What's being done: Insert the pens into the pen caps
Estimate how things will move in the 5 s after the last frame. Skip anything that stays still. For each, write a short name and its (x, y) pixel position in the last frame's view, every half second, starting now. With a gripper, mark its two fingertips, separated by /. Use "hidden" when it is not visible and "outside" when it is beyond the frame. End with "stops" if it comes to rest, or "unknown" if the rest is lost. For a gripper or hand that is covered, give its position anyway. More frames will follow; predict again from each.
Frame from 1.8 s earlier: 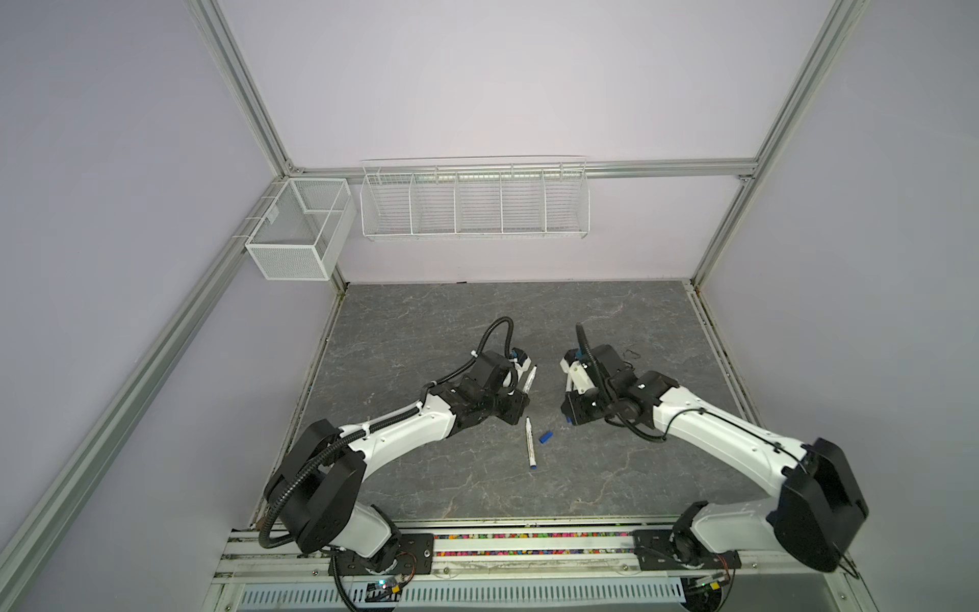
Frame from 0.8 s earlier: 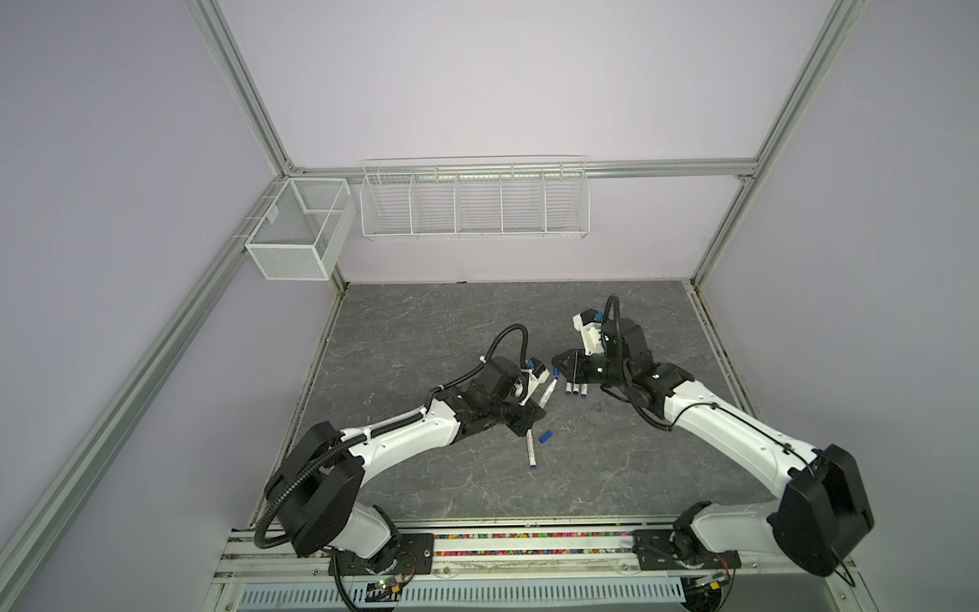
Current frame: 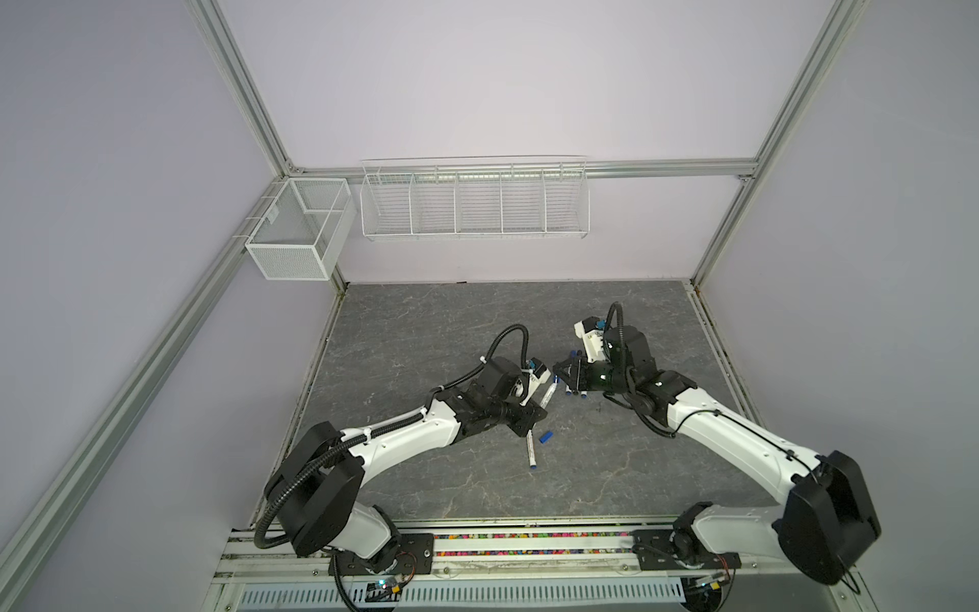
white marker pen: (543, 402) (543, 408) (541, 415) (535, 422) (531, 427) (530, 426) (525, 429) (525, 426) (537, 402) (546, 384) (580, 377)
blue pen cap: (557, 378) (557, 387) (555, 395) (549, 402) (543, 403) (540, 402) (535, 405) (534, 402) (544, 376) (552, 358) (586, 352)
left gripper: (538, 407)/(546, 413) (537, 412)/(545, 418) (535, 418)/(543, 424) (530, 427)/(538, 433) (526, 431)/(534, 437) (525, 431)/(533, 437) (522, 433)/(529, 439) (522, 430)/(530, 436) (534, 407)/(541, 412) (543, 390)/(549, 395) (543, 402)/(551, 407)
right gripper: (554, 375)/(557, 367) (558, 382)/(560, 376) (558, 390)/(560, 383) (552, 396)/(553, 390) (544, 399)/(546, 393) (542, 397)/(544, 391) (537, 401)/(539, 395) (536, 399)/(538, 393) (540, 391)/(541, 384) (543, 384)/(545, 376) (577, 377)/(580, 369)

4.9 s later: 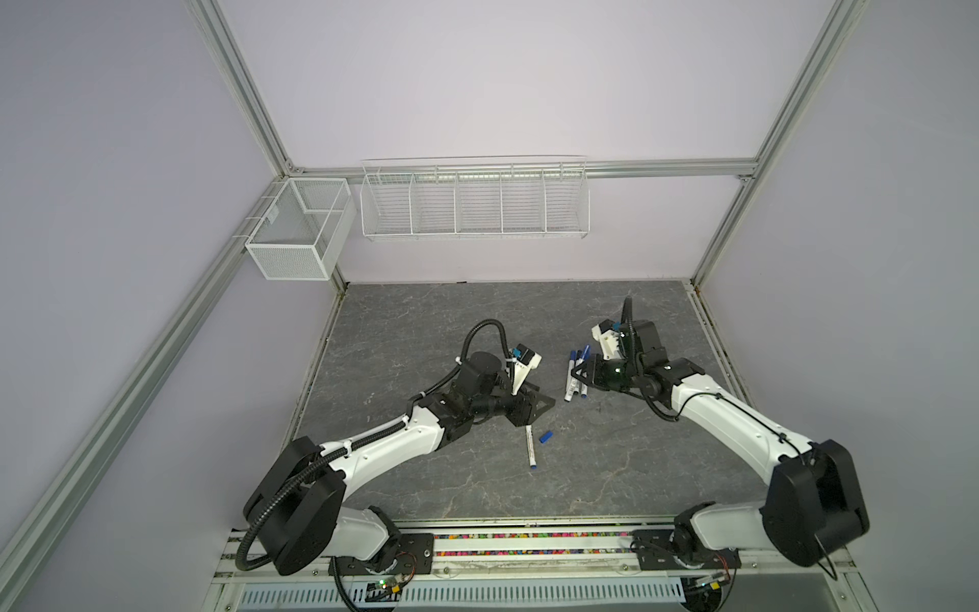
white marker pen: (531, 442) (531, 442) (531, 442) (528, 442) (519, 439) (521, 423) (538, 401) (539, 397) (540, 394) (540, 394) (531, 384)
left gripper: (546, 396)/(554, 402) (530, 426)/(538, 426) (525, 440)/(534, 438) (524, 450)/(534, 446) (514, 448)/(523, 448) (516, 425)/(525, 429) (534, 400)/(542, 405) (536, 399)/(545, 404) (537, 397)/(546, 403) (537, 395)/(545, 402) (527, 390)/(535, 394)
right gripper: (574, 376)/(577, 369) (591, 377)/(594, 370) (596, 375)/(599, 368) (598, 376)/(601, 369) (598, 376)/(601, 369) (576, 380)/(579, 373) (545, 387)/(547, 381) (543, 383)/(544, 376) (541, 381)/(543, 373) (541, 381)/(543, 373) (543, 403)/(544, 396)

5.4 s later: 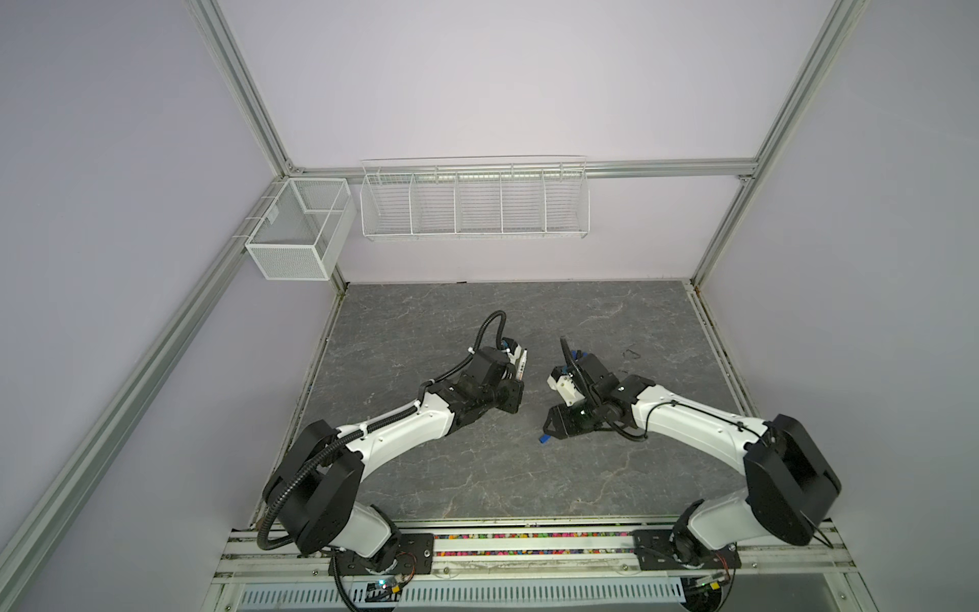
white marker pen: (520, 372) (519, 373) (520, 374) (521, 375) (521, 376) (526, 384) (537, 397) (542, 403) (543, 405) stops
blue pen cap: (546, 436) hidden hidden (577, 447) (577, 449) hidden hidden hidden (558, 382) stops
left gripper: (514, 384)/(523, 386) (514, 384)/(522, 386) (515, 385)/(523, 387) (515, 385)/(524, 388) (516, 386)/(524, 390) (521, 393)/(529, 397) (530, 403)/(538, 409) (534, 408)/(542, 414) (535, 411)/(543, 417) (537, 413)/(545, 420) (540, 416)/(548, 423)
right gripper: (546, 433)/(546, 425) (543, 453)/(535, 442) (557, 450)/(550, 441) (571, 447)/(565, 440) (577, 448)/(571, 442) (573, 432)/(570, 425) (568, 402)/(568, 395) (563, 388)/(564, 380) stops

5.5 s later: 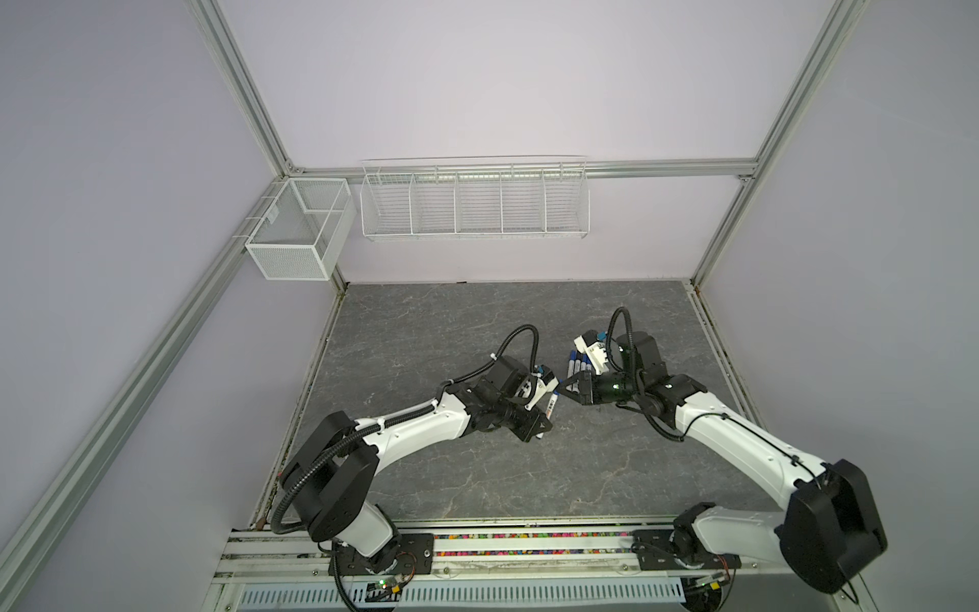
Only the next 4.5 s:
white marker pen: (548, 415) (549, 404) (551, 394) (552, 384) (573, 388) (593, 391) (613, 395) (594, 382) stops
blue pen cap: (557, 392) (556, 382) (556, 372) (555, 363) hidden hidden hidden (593, 361) stops
left gripper: (543, 419)/(551, 427) (545, 412)/(552, 418) (546, 404)/(553, 410) (548, 396)/(554, 401) (539, 391)/(546, 395) (531, 385)/(538, 390) (523, 379)/(531, 384) (509, 371)/(518, 374) (467, 354)/(477, 361) (430, 350)/(441, 357)
right gripper: (557, 392)/(558, 386) (555, 393)/(557, 387) (554, 394)/(555, 388) (552, 395)/(554, 389) (572, 394)/(574, 388) (591, 394)/(595, 388) (610, 393)/(615, 387) (596, 379)/(600, 372) (626, 382)/(630, 373) (638, 389)/(642, 377)

